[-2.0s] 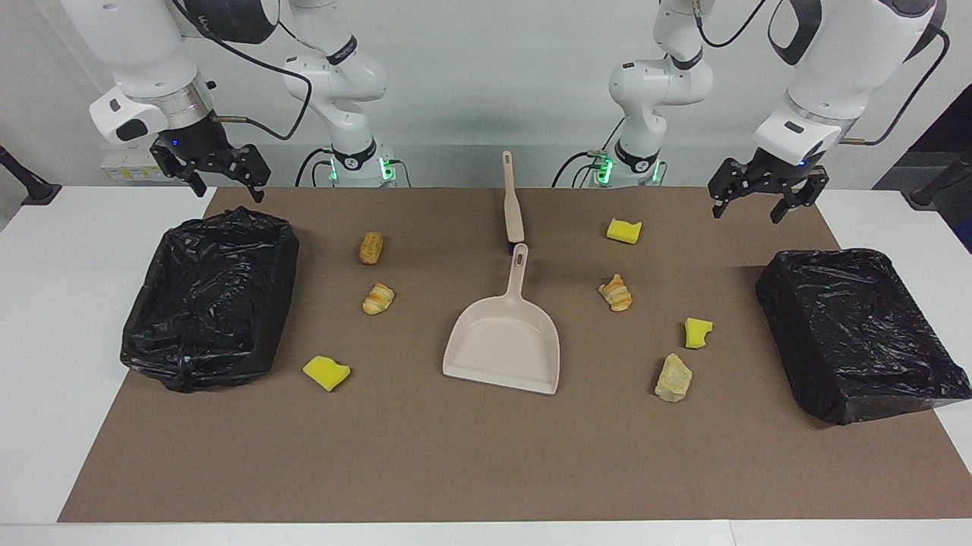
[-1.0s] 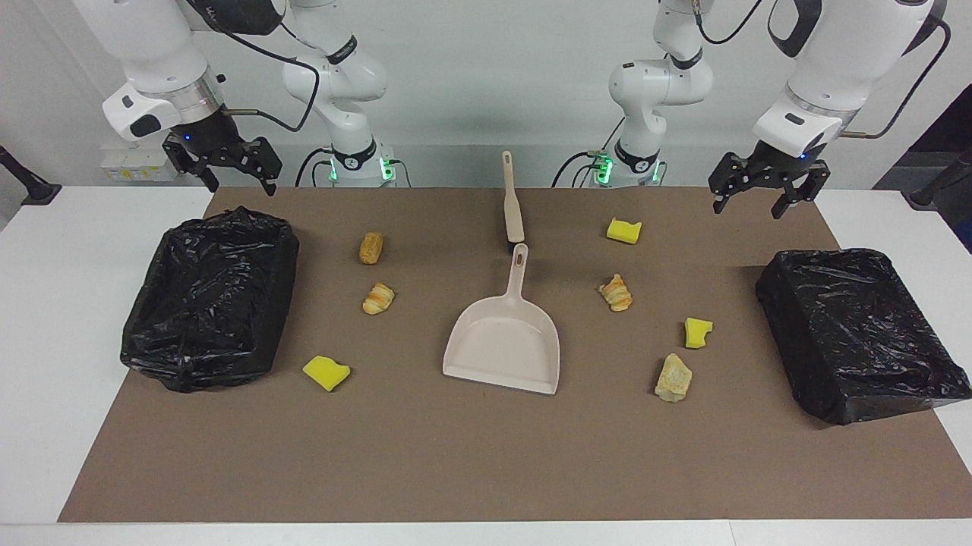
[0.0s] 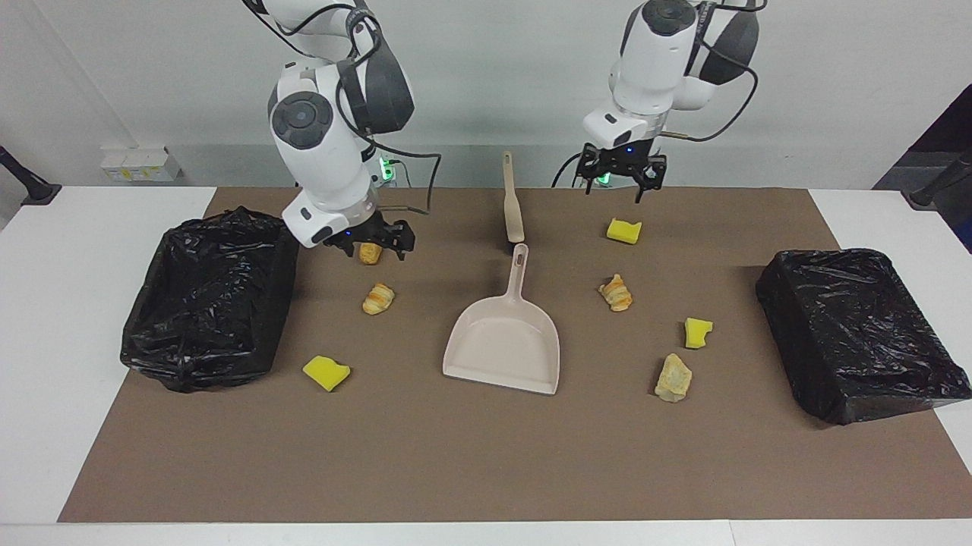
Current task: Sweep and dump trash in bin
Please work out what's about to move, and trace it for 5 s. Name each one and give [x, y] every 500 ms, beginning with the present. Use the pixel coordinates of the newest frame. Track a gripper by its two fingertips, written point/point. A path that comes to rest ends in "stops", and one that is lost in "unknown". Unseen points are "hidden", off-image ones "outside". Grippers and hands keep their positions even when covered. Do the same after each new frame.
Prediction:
beige hand brush: [512, 202] [512, 202] hidden hidden hidden hidden hidden [646, 244] [660, 267] [683, 305] [706, 343]
yellow sponge piece: [623, 231] [623, 231] [623, 231] [623, 231] [623, 231] [627, 235] [637, 247] [648, 258] [652, 269] [653, 280] [654, 291]
orange striped croissant: [615, 293] [615, 293] [615, 293] [615, 293] [615, 293] [615, 293] [615, 293] [615, 293] [615, 298] [616, 308] [616, 317]
robot's left gripper: [583, 190]/[627, 198] [519, 183]/[556, 192] [490, 177]/[521, 183] [502, 182]/[512, 184] [532, 173]/[541, 176] [592, 166]/[601, 172] [651, 182]/[658, 189] [671, 223]/[679, 230] [667, 240]/[675, 247] [687, 249]/[699, 253] [722, 316]/[735, 321]
robot's right gripper: [362, 256]/[408, 260] [438, 269]/[481, 280] [493, 261]/[533, 274] [505, 269]/[543, 282] [506, 270]/[532, 279] [496, 263]/[510, 264] [465, 266]/[479, 264] [465, 266]/[479, 264] [456, 269]/[471, 265] stops

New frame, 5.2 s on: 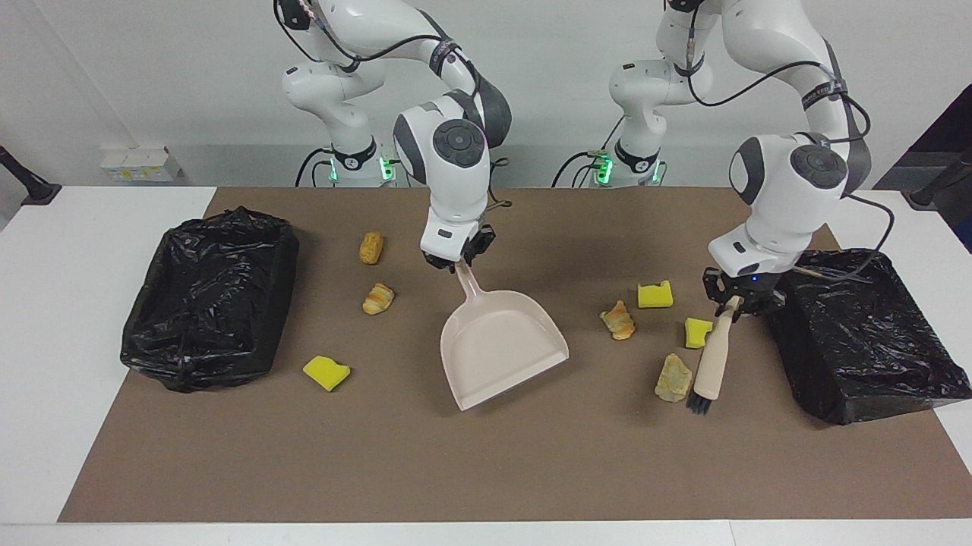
beige dustpan: [500, 340] [499, 338] [498, 337] [496, 334] [492, 333] [491, 332] [477, 325] [459, 311] [470, 304] [472, 285] [480, 284]
beige hand brush: [714, 356] [701, 344] [688, 332] [682, 306] [687, 292] [706, 273] [720, 259] [718, 259] [696, 268] [637, 297] [604, 293]
yellow sponge piece: [655, 294] [655, 294] [655, 294] [652, 293] [652, 293] [652, 293] [652, 293] [652, 293] [642, 295] [610, 300] [579, 296]
yellow sponge piece: [697, 332] [692, 321] [688, 309] [685, 306] [685, 306] [685, 306] [685, 306] [685, 306] [671, 311] [625, 324] [588, 319]
orange striped croissant: [617, 320] [617, 320] [617, 320] [617, 320] [617, 320] [617, 320] [617, 320] [617, 320] [612, 323] [596, 332] [571, 335]
pale bread chunk: [673, 378] [660, 363] [647, 348] [650, 349] [648, 347] [647, 346] [647, 346] [647, 346] [645, 349] [638, 358] [625, 362]
robot's left gripper: [740, 334]/[754, 340] [749, 343]/[762, 349] [714, 300]/[725, 307] [701, 263]/[712, 269] [704, 239]/[716, 240] [702, 234]/[712, 231] [694, 232]/[704, 228] [693, 232]/[702, 228] [659, 247]/[669, 244] [618, 268]/[628, 267] [583, 261]/[593, 261]
robot's right gripper: [452, 271]/[466, 265] [450, 270]/[464, 265] [450, 270]/[464, 265] [443, 271]/[456, 264] [441, 270]/[453, 263] [440, 270]/[453, 263] [404, 261]/[415, 252] [395, 260]/[404, 249] [399, 280]/[404, 267] [403, 281]/[403, 268] [414, 281]/[414, 269]

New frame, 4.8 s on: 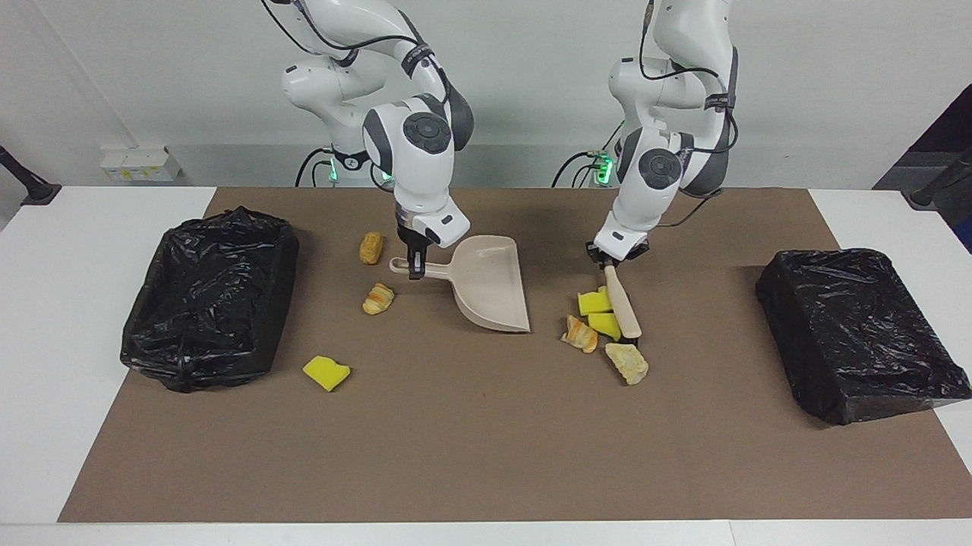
beige dustpan: [481, 282] [478, 286] [474, 288] [472, 288] [472, 289] [470, 290] [469, 289] [466, 288] [465, 290] stops
beige hand brush: [618, 297] [582, 287] [532, 267] [533, 264] [584, 300] [674, 372] [614, 351] [561, 317] [523, 287] [523, 260] [535, 242]
yellow sponge piece: [594, 300] [557, 289] [491, 268] [481, 267] [481, 267] [481, 267] [480, 267] [479, 267] [479, 266] [472, 270] [463, 274]
yellow sponge piece: [604, 325] [563, 312] [498, 292] [489, 291] [489, 292] [489, 293] [487, 292] [481, 289] [464, 286] [453, 292] [446, 299]
orange striped croissant: [579, 334] [558, 337] [541, 338] [541, 338] [541, 338] [541, 338] [533, 334] [503, 319] [484, 316] stops
pale bread chunk: [626, 362] [625, 362] [624, 362] [624, 362] [624, 362] [618, 360] [587, 346] [534, 315] [495, 293] [484, 296] [481, 297]
robot's left gripper: [596, 265]/[606, 265] [566, 254]/[576, 254] [514, 229]/[525, 230] [542, 241]/[553, 241] [639, 303]/[651, 303] [682, 333]/[695, 336] [629, 314]/[640, 318] [565, 276]/[576, 279] [512, 240]/[523, 242] [525, 216]/[536, 216] [524, 204]/[534, 203]
robot's right gripper: [415, 279]/[415, 267] [412, 279]/[414, 267] [409, 277]/[411, 265] [407, 277]/[409, 265] [407, 276]/[409, 265] [406, 275]/[408, 263] [405, 275]/[408, 263] [402, 274]/[405, 262] [397, 278]/[400, 266] [408, 292]/[409, 280] [379, 301]/[380, 288]

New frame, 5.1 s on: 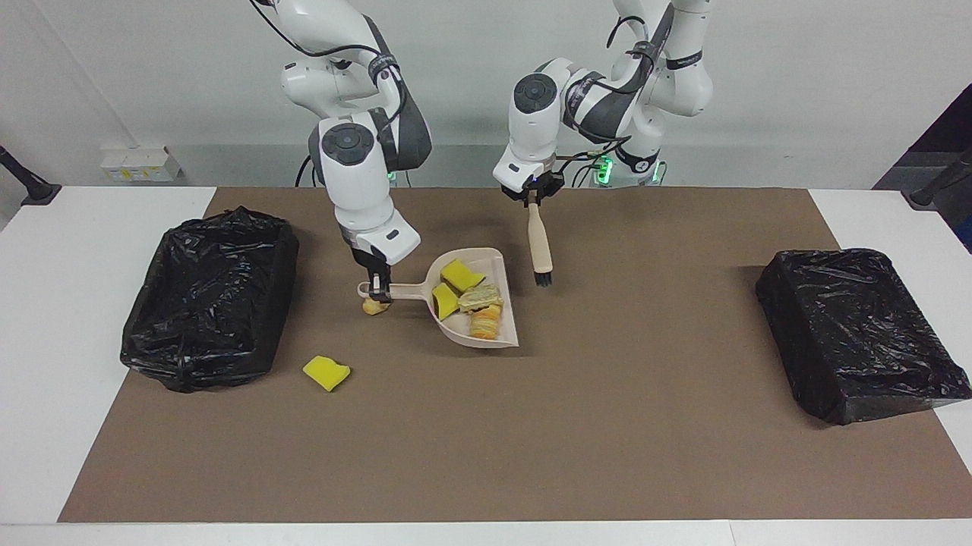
beige dustpan: [462, 297] [357, 292] [247, 284] [172, 267] [155, 265] [150, 239] [198, 255] [328, 323] [406, 361] [477, 369] [520, 368]
beige hand brush: [538, 238] [525, 220] [522, 220] [521, 220] [520, 219] [517, 213] [514, 206] [514, 205] [510, 203] [510, 202] hidden
yellow sponge piece: [462, 275] [366, 266] [262, 257] [194, 244] [201, 255] [238, 256] stops
yellow sponge piece: [445, 300] [340, 293] [229, 283] [157, 266] [163, 277] [208, 293] stops
orange striped croissant: [484, 322] [380, 321] [266, 313] [189, 302] [183, 313] [210, 325] stops
pale bread chunk: [480, 297] [379, 293] [269, 285] [198, 276] [210, 288] [252, 288] stops
robot's left gripper: [523, 200]/[533, 199] [511, 190]/[521, 190] [511, 191]/[521, 190] [512, 191]/[521, 190] [512, 191]/[521, 190] [510, 184]/[520, 184] [505, 176]/[514, 177] [502, 178]/[522, 178] [527, 192]/[564, 192] [603, 210]/[648, 215] [688, 201]/[739, 208]
robot's right gripper: [369, 299]/[370, 286] [275, 295]/[280, 281] [157, 279]/[164, 265] [64, 246]/[72, 232] [47, 228]/[56, 213] [41, 194]/[53, 181] [146, 225]/[160, 213] [261, 251]/[277, 243] [364, 288]/[380, 283] [453, 292]/[468, 290] [509, 297]/[523, 297]

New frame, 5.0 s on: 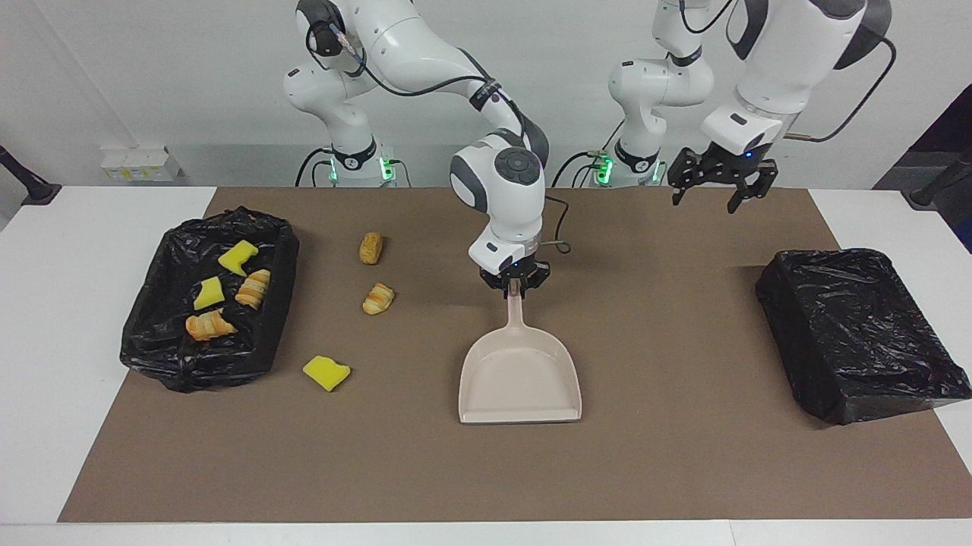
beige dustpan: [519, 369] [522, 366] [522, 363] [522, 362] [522, 362] [522, 362] [522, 362] [522, 362] [522, 362] [512, 371] [514, 326]
beige hand brush: hidden hidden hidden [510, 202] [510, 202] [510, 202] [507, 202] [479, 210] [465, 212] [377, 258] [348, 315]
robot's left gripper: [681, 202]/[732, 209] [708, 191]/[762, 199] [707, 190]/[761, 198] [709, 191]/[762, 197] [710, 197]/[763, 200] [613, 254]/[664, 264] [510, 282]/[554, 292] [502, 291]/[543, 298] [513, 308]/[536, 313] [537, 308]/[551, 313] [570, 279]/[577, 290]
robot's right gripper: [507, 297]/[521, 297] [510, 294]/[524, 293] [483, 271]/[525, 273] [488, 214]/[528, 217] [495, 180]/[530, 184] [494, 178]/[523, 181] [505, 179]/[515, 180] [475, 182]/[485, 184] [419, 193]/[430, 194] [356, 232]/[368, 232] [298, 290]/[311, 289]

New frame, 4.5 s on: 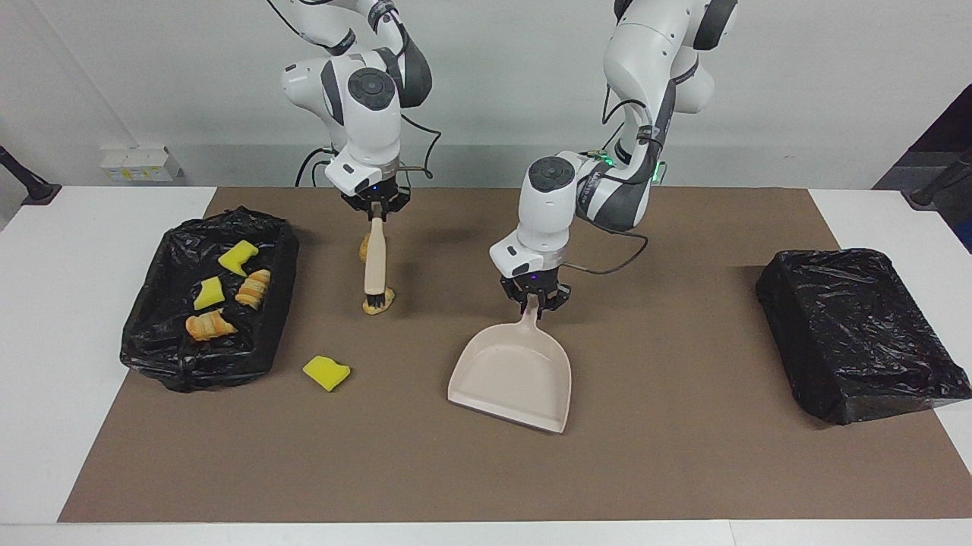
beige dustpan: [512, 372] [514, 325] [516, 279] [518, 269] stops
beige hand brush: [375, 259] [347, 316] [319, 372] [365, 334] [422, 296] [383, 282] [348, 246] [343, 237] [372, 249] [410, 259] [463, 255]
yellow sponge piece: [325, 372] [326, 372] [326, 372] [365, 317] [403, 285] [411, 281] [412, 281] [412, 281] [421, 280] [456, 281] [504, 288]
small striped croissant: [378, 299] [378, 299] [378, 299] [380, 296] [382, 280] [383, 278] [383, 278] [383, 278] [393, 278] [430, 279] [488, 277]
brown bread roll: [371, 247] hidden hidden hidden [371, 247] [371, 247] [371, 247] [371, 247] [391, 249] [425, 250] [462, 246]
robot's left gripper: [538, 307]/[552, 313] [570, 278]/[577, 290] [564, 253]/[568, 264] [564, 246]/[568, 257] stops
robot's right gripper: [355, 233]/[367, 233] [297, 291]/[311, 290] [293, 339]/[306, 337] [335, 302]/[347, 299] [408, 259]/[418, 255] [349, 235]/[360, 233] [340, 212]/[351, 210] [337, 202]/[348, 202] [367, 216]/[377, 216] [408, 225]/[418, 225] [459, 219]/[469, 218]

